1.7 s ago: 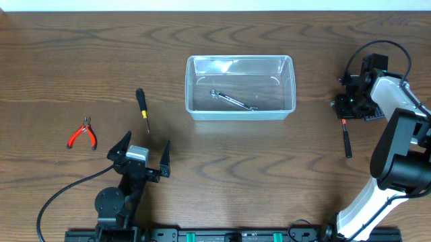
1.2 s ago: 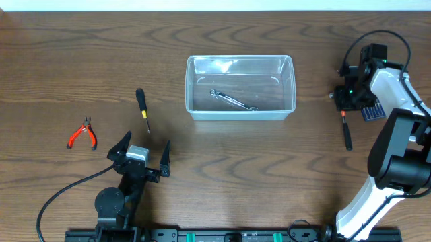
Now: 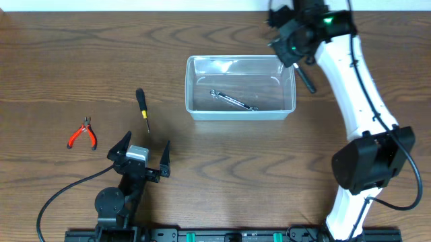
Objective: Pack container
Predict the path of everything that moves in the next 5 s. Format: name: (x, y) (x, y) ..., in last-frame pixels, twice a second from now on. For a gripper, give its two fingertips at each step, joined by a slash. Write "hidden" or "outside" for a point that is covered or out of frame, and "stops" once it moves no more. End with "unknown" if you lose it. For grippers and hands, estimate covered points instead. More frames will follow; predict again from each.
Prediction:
small hammer with black and orange handle: (296, 67) (270, 66) (248, 68) (242, 80) (239, 88) (237, 96) stops
robot's right gripper: (282, 51)/(283, 50) (244, 53)/(244, 53) (236, 56)/(236, 55) (228, 72)/(228, 71) (226, 83)/(227, 83) (226, 93)/(227, 93) (225, 95)/(228, 91) (220, 96)/(230, 83) (244, 51)/(273, 26) (329, 62)/(371, 47) (375, 74)/(418, 67)

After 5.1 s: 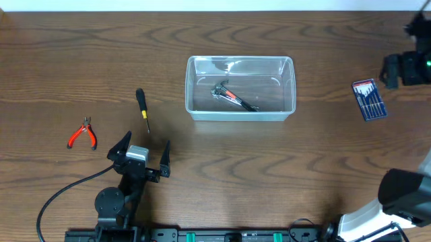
robot's right gripper: (383, 76)/(425, 72) (373, 88)/(407, 82) (368, 98)/(401, 93) (358, 100)/(390, 94) (360, 96)/(391, 90) (353, 105)/(383, 99) (352, 104)/(382, 99) (351, 103)/(380, 98) (350, 102)/(379, 97) (350, 102)/(379, 98) (354, 102)/(376, 99)

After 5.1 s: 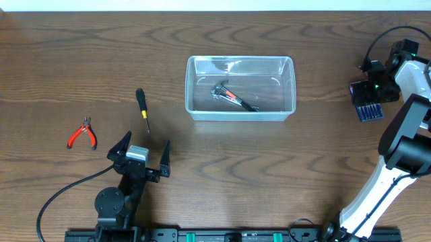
blue precision screwdriver set: (366, 101) (367, 101) (368, 99) (370, 98) (362, 82) (352, 62) (325, 41) (281, 41) (250, 57) (245, 70) (247, 78)
robot's right gripper: (355, 103)/(376, 99) (356, 103)/(377, 100) (356, 103)/(377, 100) (359, 100)/(379, 98) (357, 92)/(378, 89) (342, 65)/(363, 58) (311, 43)/(331, 32) (265, 48)/(282, 33) (238, 65)/(252, 48) (237, 78)/(250, 61) (239, 85)/(252, 68)

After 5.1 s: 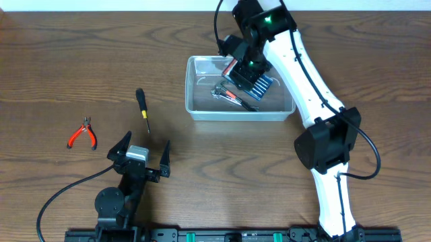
blue precision screwdriver set: (248, 79) (246, 87) (245, 88) (249, 89) (253, 91) stops
robot's right gripper: (239, 87)/(252, 71) (238, 94)/(251, 79) (237, 95)/(249, 79) (239, 94)/(252, 80) (244, 97)/(256, 83) (247, 105)/(260, 91) (248, 102)/(260, 89) (248, 102)/(260, 89) (247, 101)/(260, 87) stops

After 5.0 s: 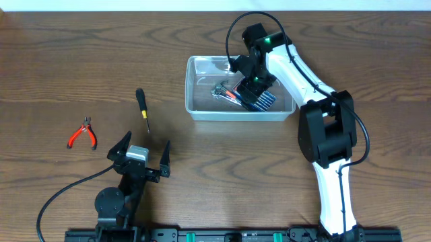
robot's left gripper: (132, 132)/(168, 142) (132, 132)/(168, 142) (132, 132)/(168, 142) (132, 132)/(167, 142) (132, 132)/(168, 142) (132, 132)/(168, 142) (132, 132)/(167, 142) (132, 133)/(167, 141) (132, 137)/(166, 143) (99, 118)/(140, 121) (85, 126)/(125, 121)
robot's right gripper: (246, 100)/(260, 85) (245, 101)/(261, 85) (236, 67)/(258, 47) (296, 23)/(334, 11) (369, 23)/(415, 27) (352, 48)/(390, 55) (361, 49)/(396, 62) (348, 73)/(380, 86) stops

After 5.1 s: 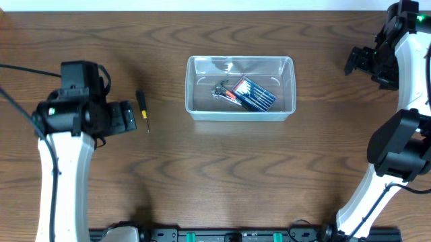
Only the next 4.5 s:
robot's left gripper: (87, 125)/(126, 118) (79, 135)/(115, 120) (85, 133)/(119, 123) (87, 135)/(117, 121) (81, 128)/(113, 117) (81, 132)/(112, 122) (83, 132)/(113, 123) (89, 137)/(119, 129) stops

